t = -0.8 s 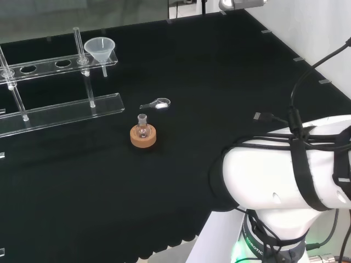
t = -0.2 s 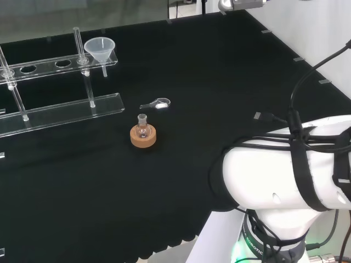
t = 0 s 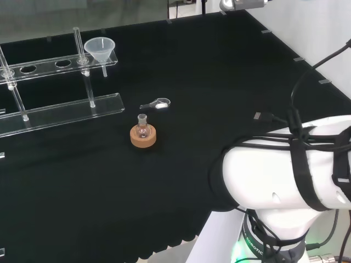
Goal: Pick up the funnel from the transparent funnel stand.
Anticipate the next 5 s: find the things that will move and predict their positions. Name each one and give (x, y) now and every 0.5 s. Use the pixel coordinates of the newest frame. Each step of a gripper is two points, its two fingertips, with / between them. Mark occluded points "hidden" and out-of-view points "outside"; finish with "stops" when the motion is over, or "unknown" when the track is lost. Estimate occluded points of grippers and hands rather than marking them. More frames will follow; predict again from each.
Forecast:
translucent plastic funnel: (100, 51) (100, 51) (100, 51) (100, 51) (100, 51) (100, 51) (100, 51) (100, 51) (100, 51) (100, 52) (98, 42)
robot gripper: outside outside outside (139, 18)/(155, 8) (128, 26)/(144, 15) (111, 38)/(126, 26) (96, 50)/(112, 36) (89, 58)/(105, 43) (89, 63)/(103, 46) (93, 63)/(101, 49) (93, 53)/(99, 40)

